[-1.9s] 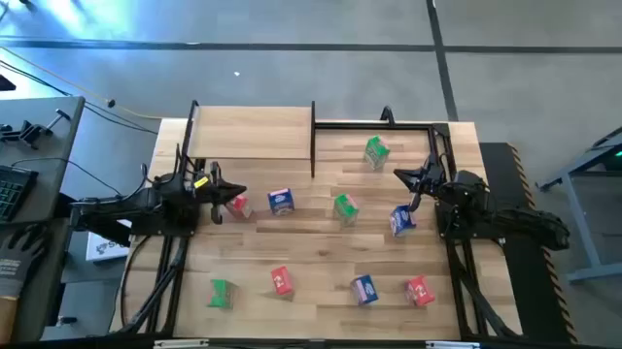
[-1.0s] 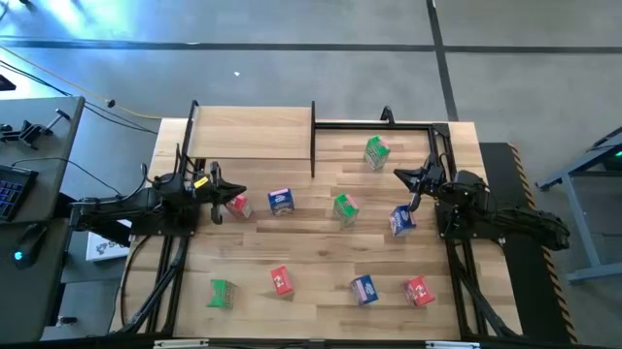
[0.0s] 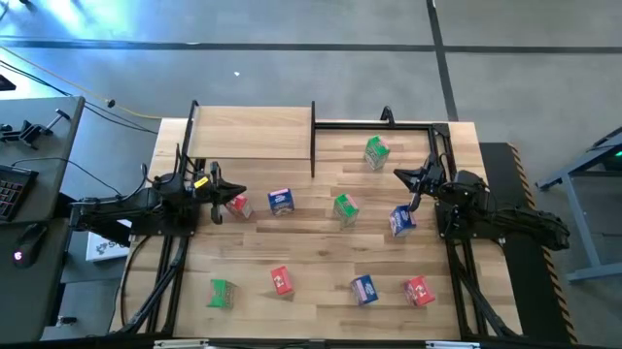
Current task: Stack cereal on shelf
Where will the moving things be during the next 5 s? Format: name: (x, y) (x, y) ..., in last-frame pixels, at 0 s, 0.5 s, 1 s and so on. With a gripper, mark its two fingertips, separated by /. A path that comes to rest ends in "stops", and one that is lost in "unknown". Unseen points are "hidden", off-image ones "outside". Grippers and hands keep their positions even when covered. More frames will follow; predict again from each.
green cereal box: (346, 209) (346, 209) (346, 209) (346, 209) (346, 209) (346, 209) (346, 209) (346, 209) (333, 206) (307, 174) (291, 101)
robot's right gripper: (394, 171)/(394, 171) (394, 171)/(394, 171) (399, 165)/(399, 165) (394, 167)/(394, 166) (367, 186)/(372, 175) (351, 200)/(363, 188) (339, 211)/(354, 201) (339, 219)/(353, 210) (339, 214)/(347, 210) (315, 177)/(319, 169) (301, 110)/(304, 101)

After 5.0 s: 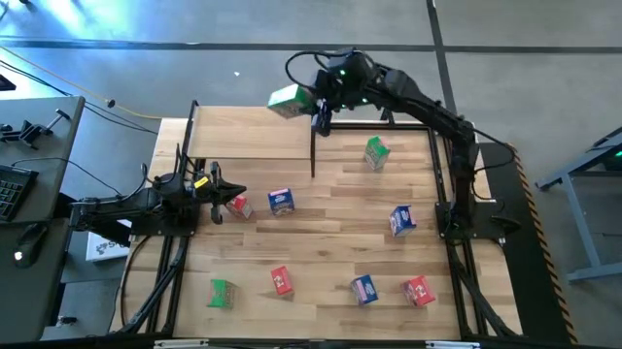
green cereal box: (291, 101) (293, 118) (295, 119) (297, 119) (295, 120) (294, 120) (296, 119) (296, 119) (289, 116) stops
robot's right gripper: (301, 110)/(304, 101) (302, 124)/(304, 116) (309, 126)/(311, 117) (306, 126)/(309, 115) (301, 126)/(304, 115) (292, 122)/(297, 108) (298, 116)/(303, 100) (317, 127)/(318, 126) (303, 125)/(303, 124) (300, 125)/(300, 125) (288, 141)/(288, 141)

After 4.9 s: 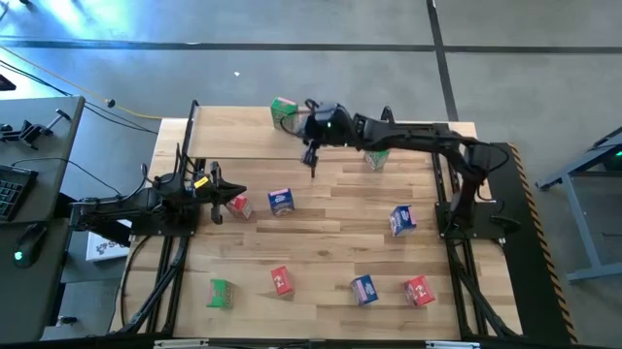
green cereal box: (285, 114) (285, 114) (286, 111) (287, 108) (291, 105) stops
robot's left gripper: (246, 189)/(246, 189) (246, 189)/(246, 189) (246, 189)/(246, 189) (246, 189)/(246, 189) (246, 188)/(246, 189) (245, 186)/(245, 186) (244, 179)/(244, 179) (242, 160)/(242, 160) (259, 120)/(259, 120) (279, 99)/(279, 99) (283, 97)/(283, 97)
robot's right gripper: (293, 137)/(293, 137) (276, 129)/(276, 129) (283, 115)/(283, 115) (284, 120)/(284, 120) (291, 117)/(291, 117) (291, 120)/(291, 120) (276, 117)/(276, 117) (304, 111)/(304, 111) (317, 104)/(317, 104) (324, 96)/(324, 96) (323, 98)/(323, 98)

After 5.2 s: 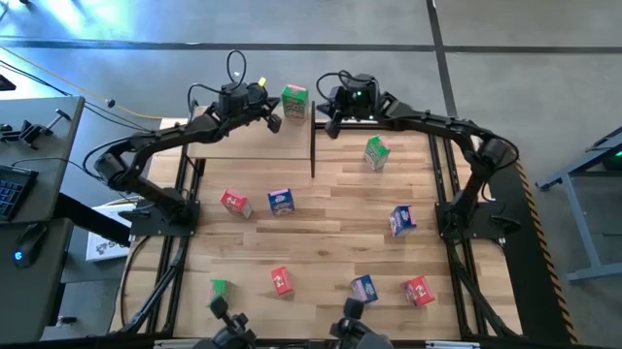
robot's left gripper: (279, 100)/(279, 100) (277, 106)/(277, 106) (278, 107)/(278, 107) (279, 112)/(279, 112) (277, 112)/(277, 112) (277, 113)/(277, 113) (284, 153)/(284, 153) (256, 194)/(256, 201) (244, 193)/(243, 209) (236, 192)/(234, 209) (231, 195)/(230, 209)
robot's right gripper: (317, 108)/(317, 108) (309, 105)/(309, 105) (309, 100)/(309, 100) (313, 106)/(313, 106) (302, 111)/(302, 111) (303, 110)/(303, 110) (316, 138)/(316, 138) (339, 145)/(339, 145) stops

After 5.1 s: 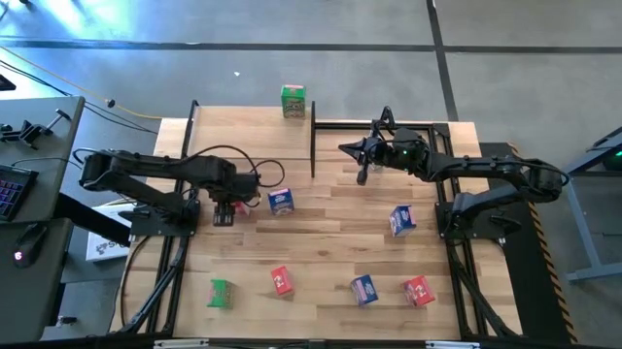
red cereal box: (235, 204) (242, 188) (250, 153) (259, 117) (261, 107) stops
robot's left gripper: (230, 195)/(230, 208) (234, 181)/(234, 191) (245, 137)/(245, 148) (254, 112)/(255, 121) (255, 103)/(255, 112) (256, 97)/(257, 109) stops
robot's right gripper: (339, 147)/(339, 147) (339, 148)/(339, 148) (338, 154)/(338, 154) (337, 159)/(337, 159) stops

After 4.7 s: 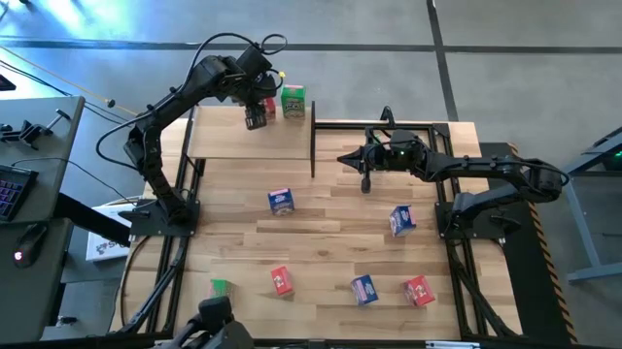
robot's left gripper: (258, 97)/(261, 109) (258, 97)/(261, 111) (250, 86)/(254, 103) (242, 109)/(245, 113) (242, 103)/(243, 103) (252, 98)/(252, 98) (238, 99)/(239, 99) (259, 122)/(259, 122) (262, 120)/(262, 120) (271, 118)/(271, 118) (273, 116)/(273, 116)

